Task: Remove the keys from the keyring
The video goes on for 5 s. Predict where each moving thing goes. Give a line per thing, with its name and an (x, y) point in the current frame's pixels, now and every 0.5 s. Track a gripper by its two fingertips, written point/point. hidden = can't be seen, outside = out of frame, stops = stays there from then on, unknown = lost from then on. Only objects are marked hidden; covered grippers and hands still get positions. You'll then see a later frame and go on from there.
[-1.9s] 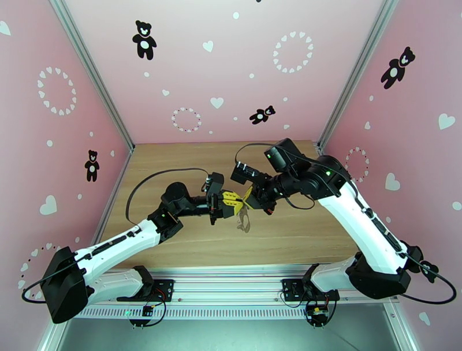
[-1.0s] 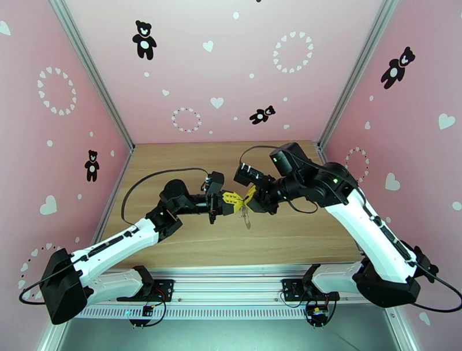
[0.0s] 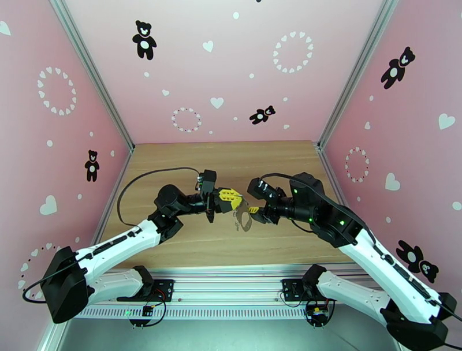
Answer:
right gripper: (248, 211)/(255, 194) (247, 207)/(254, 192) (247, 211)/(252, 194) (246, 211)/(250, 193) (243, 205)/(246, 190) (242, 204)/(245, 192) (242, 206)/(245, 195) stops

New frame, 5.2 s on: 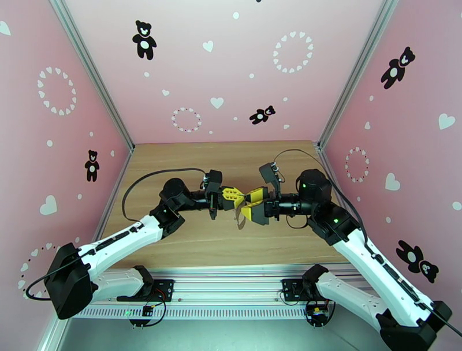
right gripper: (241, 209)/(245, 196) (242, 209)/(245, 197) (243, 209)/(245, 198) (241, 209)/(245, 196) (241, 210)/(245, 196) (244, 210)/(247, 198) (244, 207)/(247, 197) (243, 203)/(245, 195) (244, 202)/(245, 196) (244, 199)/(245, 195) (244, 197)/(245, 194)

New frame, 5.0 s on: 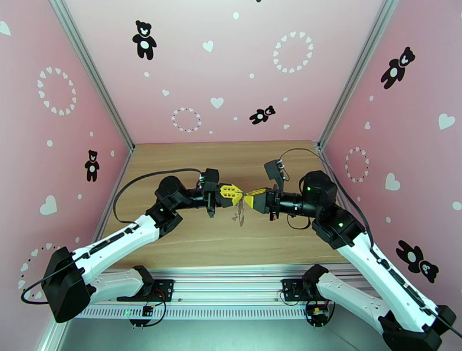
keyring with keys and metal tag: (240, 209) (242, 209) (242, 209) (244, 209) (246, 208) (247, 209) (249, 210) (250, 209) (250, 207) stops

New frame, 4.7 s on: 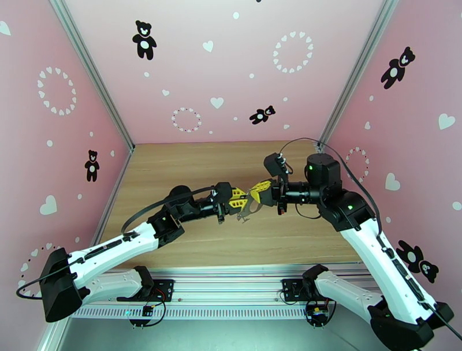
left gripper: (248, 200)/(245, 193) (249, 199)/(246, 191) (244, 199)/(242, 191) (247, 199)/(245, 190) (248, 197)/(246, 190) (248, 195)/(247, 191) (248, 194)/(247, 191) (245, 192)/(245, 190) (243, 190)/(242, 188) stops
right gripper: (250, 192)/(250, 190) (250, 191)/(250, 189) (249, 192)/(250, 190) (248, 192)/(249, 190) (248, 192)/(249, 190) (248, 192)/(249, 190) (249, 192)/(250, 190) (252, 191)/(253, 189) (254, 188)/(256, 184) (248, 180)/(253, 173) (240, 179)/(244, 173)

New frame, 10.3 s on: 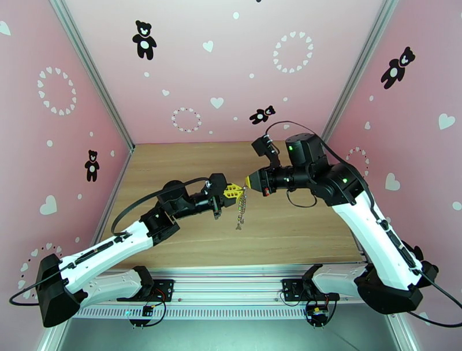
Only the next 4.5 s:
keyring with keys and metal tag: (242, 204) (243, 204) (242, 202) (240, 202) (244, 201) (246, 202) (246, 202) (245, 202) (248, 200) (251, 199)

